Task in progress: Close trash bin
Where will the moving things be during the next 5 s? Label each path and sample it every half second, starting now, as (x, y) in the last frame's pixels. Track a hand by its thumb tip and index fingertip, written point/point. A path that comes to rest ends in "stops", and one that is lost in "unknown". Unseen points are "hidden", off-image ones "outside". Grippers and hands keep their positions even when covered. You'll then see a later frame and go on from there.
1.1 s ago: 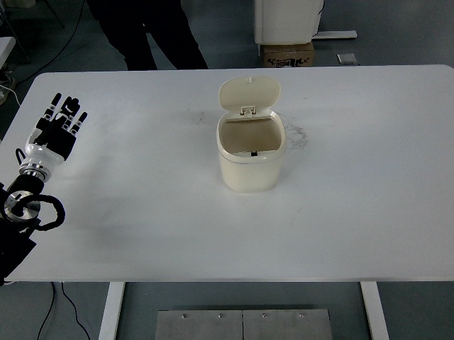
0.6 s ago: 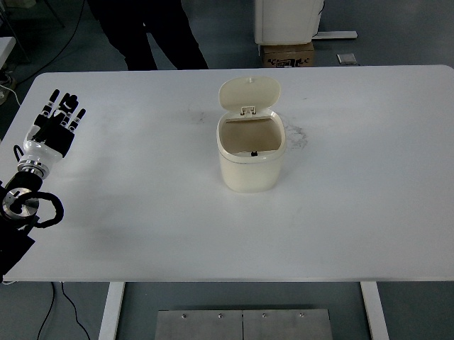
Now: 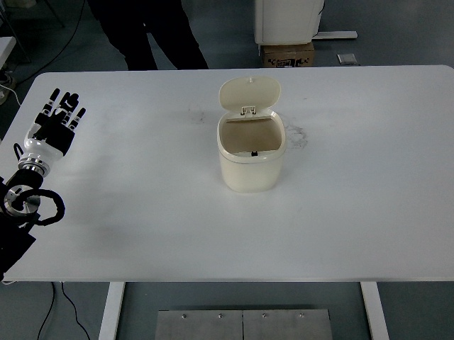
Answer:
cream trash bin lid: (250, 93) (250, 93) (250, 93) (250, 93) (250, 93) (250, 93) (250, 94) (250, 98) (251, 109) (251, 120) (252, 128)
black and white robot hand: (76, 95)/(57, 90) (77, 94)/(58, 89) (105, 62)/(85, 44) (163, 68)/(155, 29) (203, 76)/(213, 25) (210, 105)/(242, 51) (223, 110)/(260, 58) (229, 129)/(268, 80) (238, 148)/(283, 102) (233, 165)/(278, 122) (227, 176)/(273, 136)

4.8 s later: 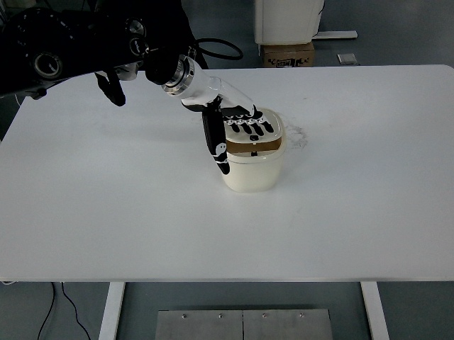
black and white robot hand: (226, 173)/(272, 132) (228, 181)/(274, 141) (230, 187)/(275, 148) (228, 173)/(271, 133) (232, 109)/(260, 63) (195, 44)/(194, 14) (120, 21)/(102, 3) (52, 50)/(33, 42) (32, 86)/(12, 84) (34, 100)/(15, 100) (39, 103)/(19, 103)

